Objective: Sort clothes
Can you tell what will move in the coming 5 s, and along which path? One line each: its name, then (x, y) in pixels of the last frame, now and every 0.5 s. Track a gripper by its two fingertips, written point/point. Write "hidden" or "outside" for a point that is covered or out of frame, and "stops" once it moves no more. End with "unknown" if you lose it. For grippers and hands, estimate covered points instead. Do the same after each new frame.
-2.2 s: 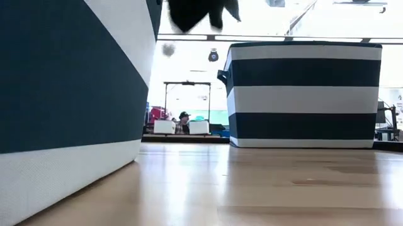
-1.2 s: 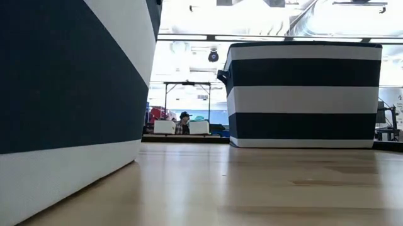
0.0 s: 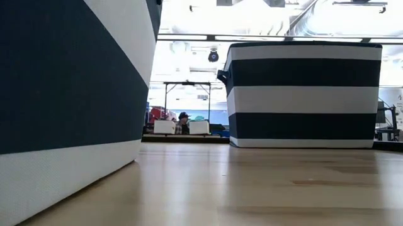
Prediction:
navy and white striped basket: (68, 93) (68, 93) (72, 94) (76, 96) stops
left gripper: outside outside outside outside (230, 30)/(232, 27) (254, 29)/(256, 26) outside outside outside outside outside

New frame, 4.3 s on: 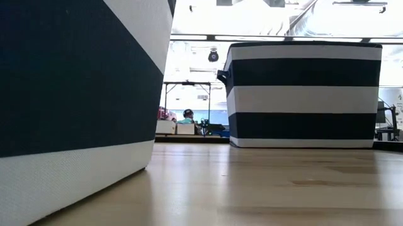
right gripper: outside outside outside outside outside outside outside outside (318, 29)/(317, 33) (317, 36)/(316, 40) (320, 41)/(319, 45)

